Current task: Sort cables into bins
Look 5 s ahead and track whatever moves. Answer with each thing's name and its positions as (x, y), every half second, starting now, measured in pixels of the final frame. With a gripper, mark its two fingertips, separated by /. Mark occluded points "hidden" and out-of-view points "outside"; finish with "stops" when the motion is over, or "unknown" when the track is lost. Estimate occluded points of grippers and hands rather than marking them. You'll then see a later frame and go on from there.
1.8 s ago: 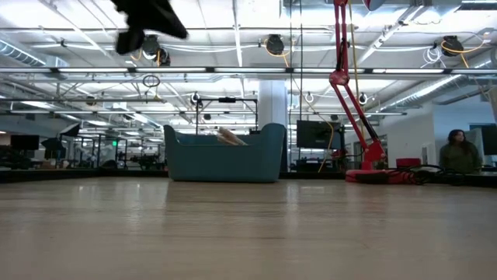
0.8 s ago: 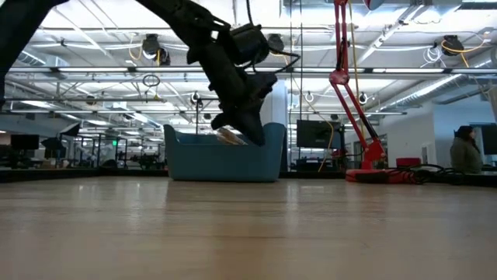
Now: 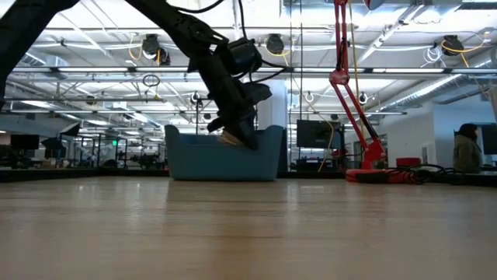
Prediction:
robot's left gripper: (256, 148)/(256, 148) (257, 147)/(257, 147) (216, 158)/(216, 158) (195, 161)/(195, 161) (216, 146)/(216, 146) (278, 87)/(278, 87) (276, 93)/(276, 93) (277, 93)/(277, 93) (276, 92)/(276, 92) (276, 91)/(276, 91) (293, 17)/(293, 17)
robot's right gripper: outside outside outside outside outside (424, 56)/(424, 56) (487, 90)/(487, 90) outside outside outside (396, 34)/(396, 34)

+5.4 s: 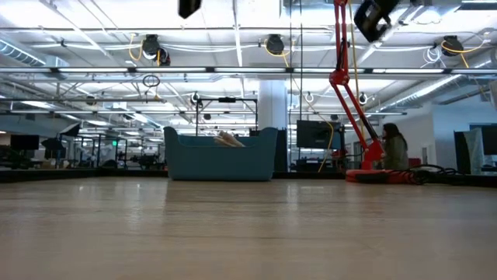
robot's left gripper: outside (221, 14)/(221, 14) (168, 56)/(168, 56) (138, 94)/(138, 94) (124, 98)/(124, 98) (122, 140)/(121, 140) (136, 94)/(135, 94) (116, 55)/(116, 54) (121, 58)/(121, 57) (120, 67)/(120, 66) (122, 69)/(120, 68)
robot's right gripper: outside outside outside outside outside (315, 16)/(315, 16) (316, 19)/(316, 19) stops

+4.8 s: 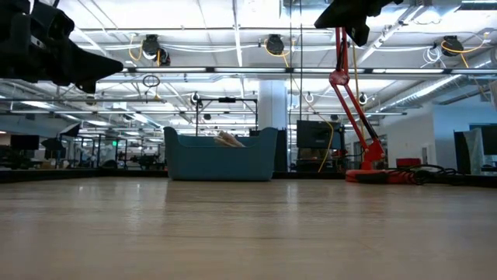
robot's right gripper: (316, 21)/(316, 21) (316, 20)/(316, 20) (322, 31)/(322, 31) (351, 85)/(351, 85) (380, 108)/(380, 108) (400, 99)/(400, 99) (396, 107)/(396, 107) (390, 108)/(390, 108) (390, 103)/(390, 103) stops

